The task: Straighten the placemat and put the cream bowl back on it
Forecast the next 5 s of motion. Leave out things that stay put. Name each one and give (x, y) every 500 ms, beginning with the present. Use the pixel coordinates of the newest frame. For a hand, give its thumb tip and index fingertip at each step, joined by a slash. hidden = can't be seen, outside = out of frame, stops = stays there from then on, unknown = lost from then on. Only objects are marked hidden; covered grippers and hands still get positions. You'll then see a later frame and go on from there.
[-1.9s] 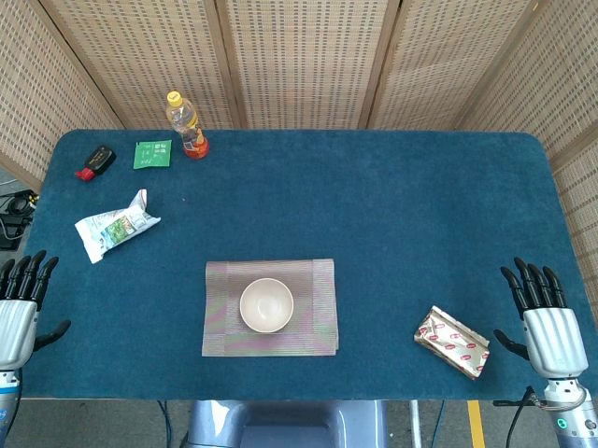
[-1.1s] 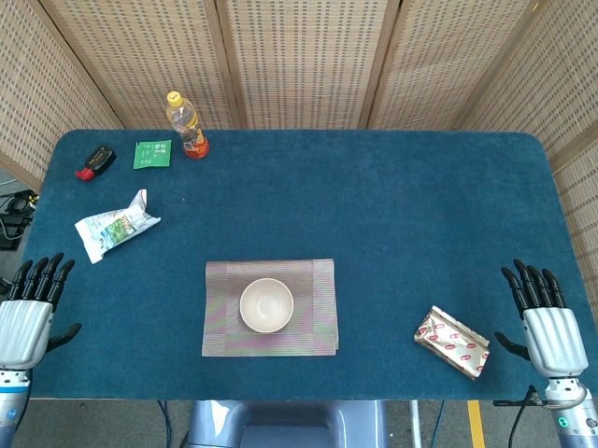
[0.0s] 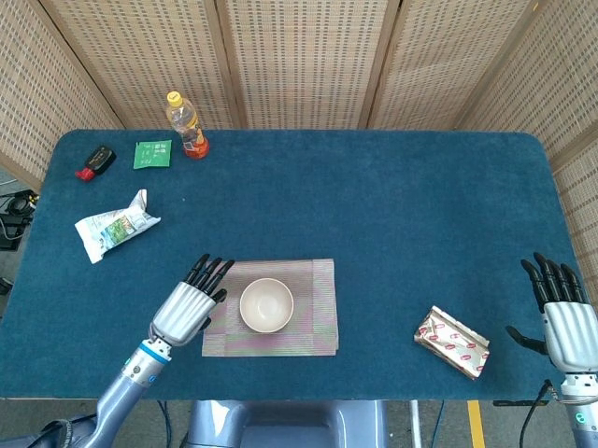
cream bowl: (266, 305) (267, 306) (261, 298) (227, 273) (149, 256) (102, 270) (100, 274) stops
left robot hand: (209, 321)/(225, 293) (248, 316)/(260, 299) (252, 310)/(262, 297) (216, 288)/(224, 275) (140, 279)/(147, 259) (93, 295)/(98, 274) (92, 301)/(101, 257) (102, 301)/(112, 250) (159, 325)/(179, 281) (197, 344)/(219, 308) (199, 349)/(221, 315)
right robot hand: (507, 328)/(522, 260) (514, 325)/(532, 257) (516, 324)/(536, 256) (515, 324)/(536, 257) (510, 327)/(527, 259) (507, 329)/(523, 260) (507, 329)/(523, 261) (507, 329)/(524, 261) (510, 327)/(530, 260) (511, 327)/(531, 259) (513, 326)/(535, 259)

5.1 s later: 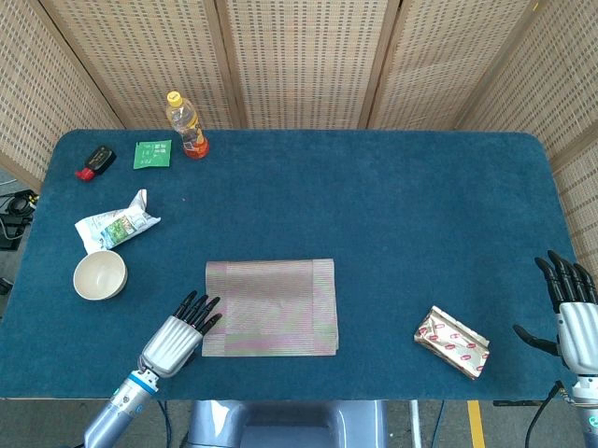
left robot hand: (198, 350)/(221, 315) (206, 349)/(227, 318) (208, 350)/(228, 323) (211, 347)/(228, 321) (212, 345)/(229, 321) (214, 344)/(229, 325) (216, 343)/(230, 325) (219, 343)/(228, 329) (218, 343)/(227, 329) (217, 341)/(225, 328) (214, 327)/(223, 313)

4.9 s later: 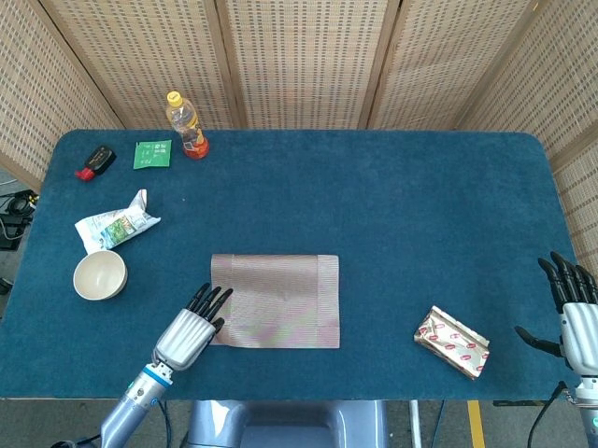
brown woven placemat: (275, 301) (275, 300) (273, 275) (272, 264) stops
left robot hand: (214, 335)/(223, 321) (214, 293)/(221, 279) (205, 227)/(212, 211) (192, 190)/(200, 152) (174, 206)/(183, 147) (138, 261)/(141, 200) (106, 307)/(101, 244) (99, 318)/(91, 254) stops
right robot hand: (516, 328)/(539, 259) (522, 324)/(547, 256) (527, 318)/(552, 252) (528, 315)/(553, 250) (521, 318)/(541, 253) (507, 326)/(520, 261) (468, 340)/(468, 275) (392, 352)/(378, 291) (349, 350)/(333, 291) (340, 347)/(327, 289) (334, 342)/(320, 287)

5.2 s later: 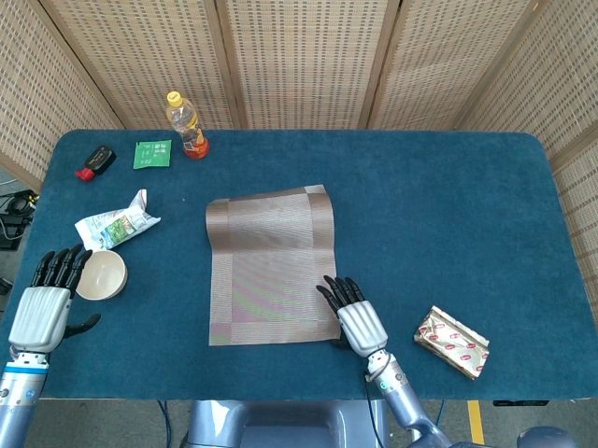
brown woven placemat: (273, 267) (273, 267) (273, 267) (273, 267) (281, 274) (314, 282) (355, 274) (371, 267) stops
left robot hand: (99, 315)/(92, 251) (101, 316)/(93, 252) (101, 316)/(93, 252) (101, 316)/(94, 252) (102, 317)/(95, 253) (102, 317)/(96, 253) (103, 317)/(97, 252) (105, 315)/(99, 251) (116, 306)/(114, 242) (148, 285)/(156, 224) (211, 265)/(234, 211)
right robot hand: (332, 340)/(317, 287) (332, 333)/(319, 294) (332, 333)/(328, 319) (333, 334)/(331, 323) (348, 336)/(348, 325) (400, 319)/(401, 307) (449, 278)/(451, 266) (477, 266)/(483, 229) (489, 286)/(501, 222) (488, 308)/(506, 245) (492, 305)/(514, 242)

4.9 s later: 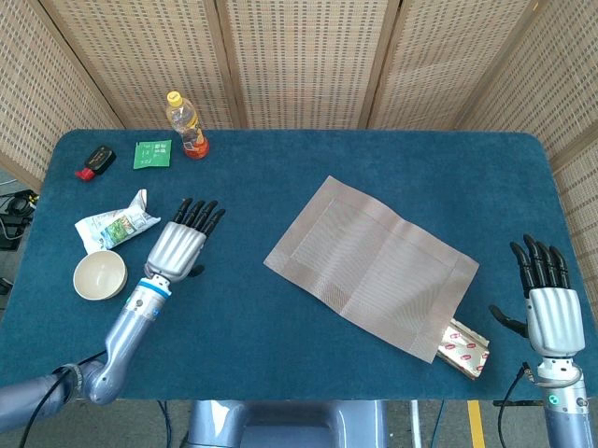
brown woven placemat: (372, 267) (372, 267) (372, 267) (372, 267) (376, 268) (377, 270) (372, 275) (353, 279) (327, 291) (309, 303) (303, 307)
left robot hand: (204, 267)/(224, 211) (242, 259)/(271, 209) (261, 260)/(287, 218) (275, 263)/(297, 225) (288, 262)/(311, 226) (296, 259)/(312, 235) (294, 258)/(305, 242) (272, 267)/(283, 250) (248, 300)/(260, 284) (236, 332)/(248, 318) (230, 336)/(242, 321)
right robot hand: (491, 306)/(511, 244) (498, 301)/(524, 236) (503, 298)/(533, 233) (504, 297)/(534, 233) (505, 296)/(537, 231) (500, 297)/(533, 233) (498, 298)/(530, 234) (494, 302)/(523, 238) (488, 306)/(514, 241) (486, 307)/(512, 242) (484, 309)/(508, 244)

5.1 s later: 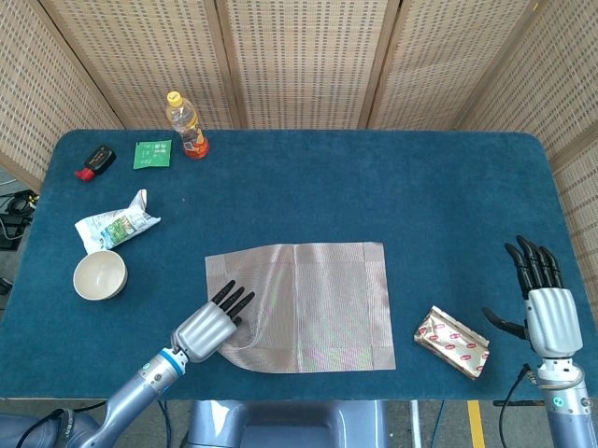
cream bowl: (100, 274) (100, 274) (100, 274) (100, 274) (100, 274) (101, 274) (108, 272) (127, 268) (197, 274) (253, 298) (268, 310)
left robot hand: (229, 336)/(241, 320) (213, 346)/(241, 312) (160, 353)/(191, 309) (108, 339)/(128, 287) (80, 322)/(89, 282) (90, 310)/(93, 281) (99, 301)/(102, 284) (116, 296)/(121, 279) (181, 297)/(190, 280) (238, 311)/(248, 299) (253, 321)/(264, 309)
right robot hand: (483, 309)/(506, 245) (478, 315)/(499, 249) (470, 324)/(485, 259) (463, 331)/(473, 266) (456, 335)/(465, 270) (454, 336)/(461, 272) (453, 336)/(461, 273) (455, 336)/(463, 272) (461, 333)/(474, 268) (468, 331)/(485, 263) (471, 329)/(490, 262)

